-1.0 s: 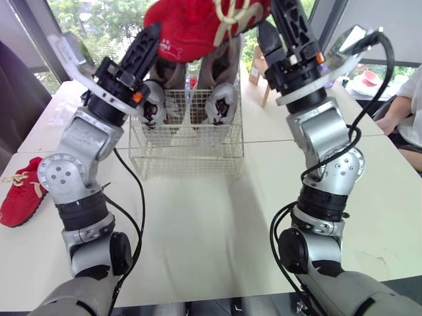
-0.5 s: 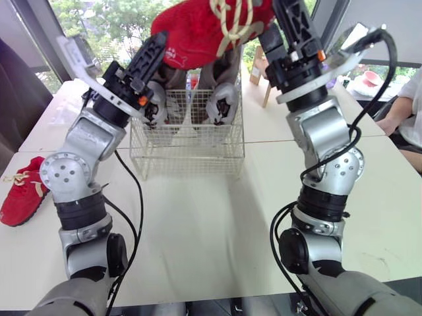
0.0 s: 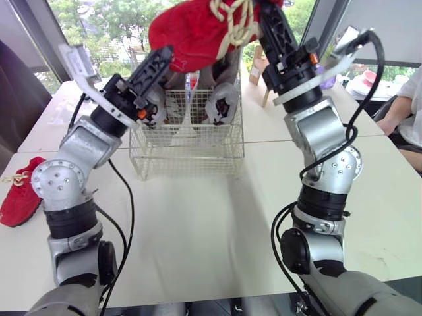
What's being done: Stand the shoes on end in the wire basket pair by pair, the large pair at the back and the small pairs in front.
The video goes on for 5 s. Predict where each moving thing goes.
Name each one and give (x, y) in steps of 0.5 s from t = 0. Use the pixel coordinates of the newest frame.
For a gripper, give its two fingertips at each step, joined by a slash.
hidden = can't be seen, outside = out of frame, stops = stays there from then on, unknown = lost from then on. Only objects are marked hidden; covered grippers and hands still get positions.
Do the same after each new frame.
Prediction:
red sneaker with cream laces: (212, 29) (262, 47) (236, 118) (223, 139) (227, 139) (227, 139) (231, 139) stops
red sneaker with cream laces: (28, 192) (28, 192) (28, 192) (28, 192) (28, 192) (28, 192) (34, 187) (32, 171) (77, 81) (148, 85) (154, 119)
left gripper: (160, 49)/(172, 46) (146, 140)/(169, 138) (154, 167)/(179, 172) (155, 165)/(180, 171) (86, 145)/(119, 147) (38, 162)/(58, 168) (58, 165)/(72, 171) (49, 145)/(63, 153) (57, 51)/(76, 41) (143, 60)/(157, 50) (154, 97)/(166, 88)
right gripper: (261, 3)/(265, 0) (290, 16)/(285, 24) (249, 86)/(249, 102) (233, 99)/(228, 135) (266, 37)/(270, 82) (233, 144)/(242, 184) (232, 141)/(236, 182) (237, 136)/(238, 174) (246, 116)/(244, 148) (247, 118)/(245, 149) (257, 118)/(253, 148)

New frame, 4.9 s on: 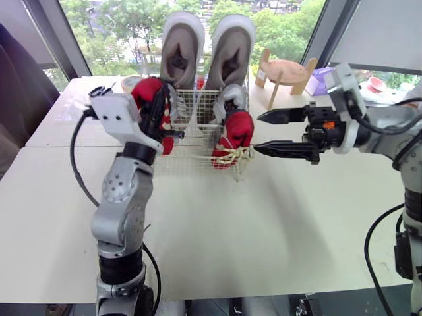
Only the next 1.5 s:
red sneaker with cream laces: (154, 115) (152, 131) (150, 139) (151, 139)
left gripper: (153, 92)/(166, 84) (152, 117)/(171, 112) (142, 159)/(169, 163) (135, 197)/(156, 207)
right gripper: (256, 117)/(253, 147) (258, 121)/(254, 150) (264, 136)/(260, 162) (272, 155)/(267, 178)

